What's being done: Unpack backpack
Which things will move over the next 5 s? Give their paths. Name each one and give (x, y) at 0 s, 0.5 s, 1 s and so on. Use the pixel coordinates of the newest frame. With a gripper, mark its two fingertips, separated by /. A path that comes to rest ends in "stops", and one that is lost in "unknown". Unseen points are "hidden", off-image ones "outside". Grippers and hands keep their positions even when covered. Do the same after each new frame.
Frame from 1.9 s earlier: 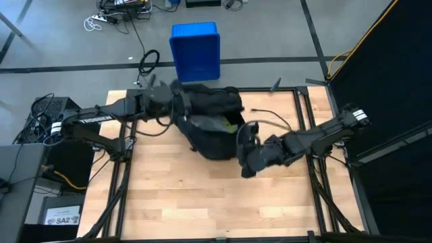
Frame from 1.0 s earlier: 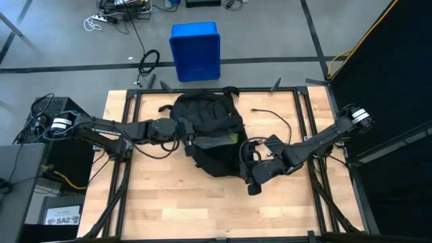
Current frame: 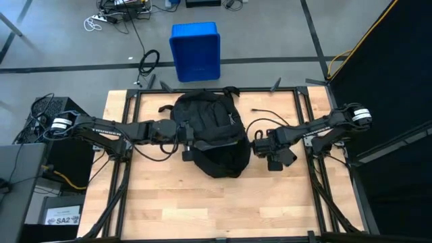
black USB cable: (278, 128) (278, 128) (277, 129) (271, 134) (267, 140) (267, 148) stops
robot's right gripper: (270, 156)/(269, 150) (270, 155)/(270, 150) (270, 149)/(270, 149) (252, 142)/(252, 142) (234, 134)/(234, 134) (256, 153)/(256, 152) (260, 176)/(260, 168) (253, 178)/(252, 172) (251, 176)/(251, 176) (242, 165)/(242, 165) (248, 164)/(248, 163)

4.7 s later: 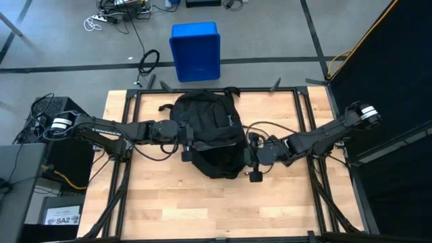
black USB cable: (264, 150) (264, 150) (264, 150) (262, 151) (257, 153) (253, 155) (247, 154) (243, 145) (242, 143) (241, 150) (237, 160)
robot's left gripper: (206, 137)/(206, 137) (206, 137)/(206, 137) (206, 137)/(206, 137) (206, 137)/(206, 137) (206, 137)/(206, 137) (206, 137)/(206, 137) (206, 137)/(206, 137) (206, 137)/(206, 137) (206, 133)/(206, 133) (203, 120)/(203, 120) (202, 120)/(202, 120)
robot's right gripper: (236, 159)/(236, 159) (258, 172)/(257, 169) (264, 176)/(263, 170) (265, 174)/(264, 169) (262, 175)/(262, 175) (245, 184)/(245, 184) (237, 181)/(237, 181) (235, 164)/(235, 164) (238, 154)/(238, 154) (253, 171)/(253, 171) (263, 178)/(263, 178)

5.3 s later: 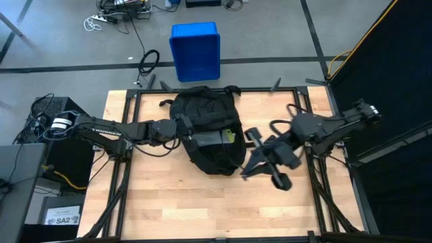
black USB cable: (232, 158) (222, 162) (218, 159) (222, 155) (228, 150) stops
robot's left gripper: (203, 121)/(203, 121) (204, 123)/(204, 123) (205, 125)/(205, 125) (205, 125)/(205, 125) (210, 130)/(210, 130) (210, 132)/(210, 132) (209, 132)/(209, 132) (209, 132)/(209, 132) (208, 133)/(208, 133) stops
robot's right gripper: (243, 177)/(243, 177) (216, 178)/(216, 178) (212, 167)/(212, 167) (218, 154)/(218, 154) (216, 131)/(216, 131) (215, 140)/(215, 134) (223, 158)/(219, 146) (248, 114)/(252, 107) (266, 140)/(270, 130) (273, 155)/(279, 144) (275, 154)/(283, 143)

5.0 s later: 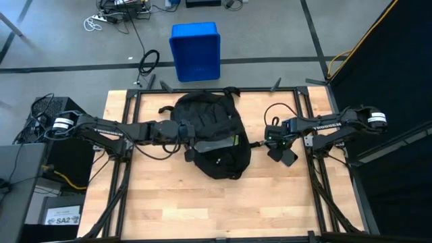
black backpack: (211, 134) (211, 134) (211, 134) (211, 134) (211, 134) (212, 134) (214, 137) (208, 139) (203, 141) stops
black smartphone: (281, 151) (282, 151) (283, 150) (281, 150) (269, 148) (243, 163) (226, 153) hidden hidden hidden hidden
robot's left gripper: (209, 136)/(209, 136) (210, 137)/(210, 137) (210, 137)/(210, 137) (210, 139)/(210, 139) (210, 139)/(210, 139) (211, 140)/(211, 140) (212, 151)/(212, 151) (211, 153)/(211, 153) (209, 152)/(209, 152) (196, 168)/(196, 168) (202, 162)/(201, 164)
robot's right gripper: (275, 154)/(283, 143) (278, 153)/(287, 141) (279, 157)/(289, 146) (279, 157)/(287, 148) (266, 155)/(273, 145) (245, 175)/(245, 163) (225, 159)/(224, 145) (222, 155)/(221, 140) (232, 148)/(231, 135) (238, 135)/(239, 123) (231, 136)/(232, 127)

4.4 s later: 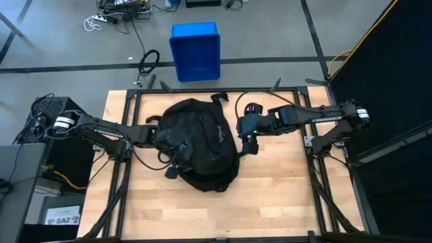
robot's left gripper: (197, 167)/(197, 167) (201, 163)/(201, 164) (204, 146)/(203, 154) (204, 142)/(203, 151) (207, 129)/(207, 140) (202, 132)/(203, 146) (190, 154)/(192, 165) (179, 158)/(183, 166) (180, 162)/(185, 170) (174, 156)/(179, 163) (173, 150)/(178, 157)
robot's right gripper: (238, 136)/(240, 123) (233, 136)/(234, 126) (230, 133)/(230, 125) (228, 133)/(228, 126) (231, 134)/(231, 130) (230, 133)/(231, 131) (231, 149)/(231, 148) stops

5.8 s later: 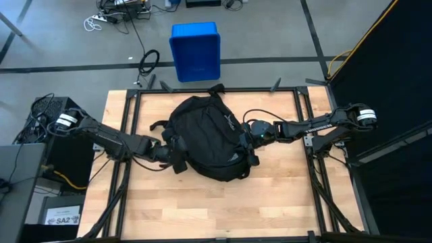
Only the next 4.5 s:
black backpack: (209, 138) (210, 137) (212, 137) (214, 137) (215, 138) (216, 139) (214, 140) (215, 142) stops
robot's left gripper: (187, 144)/(190, 153) (190, 143)/(192, 151) (192, 146)/(193, 150) (196, 152)/(196, 152) (197, 164)/(197, 164) (198, 165)/(198, 165) (204, 166)/(204, 166) (206, 167)/(206, 167) stops
robot's right gripper: (233, 149)/(233, 149) (233, 150)/(233, 150) (233, 150)/(233, 150) (234, 144)/(234, 144) (232, 139)/(232, 139) (225, 159)/(225, 159) (213, 161)/(213, 161) (212, 161)/(212, 160) (211, 169)/(209, 162) (202, 171)/(200, 165)

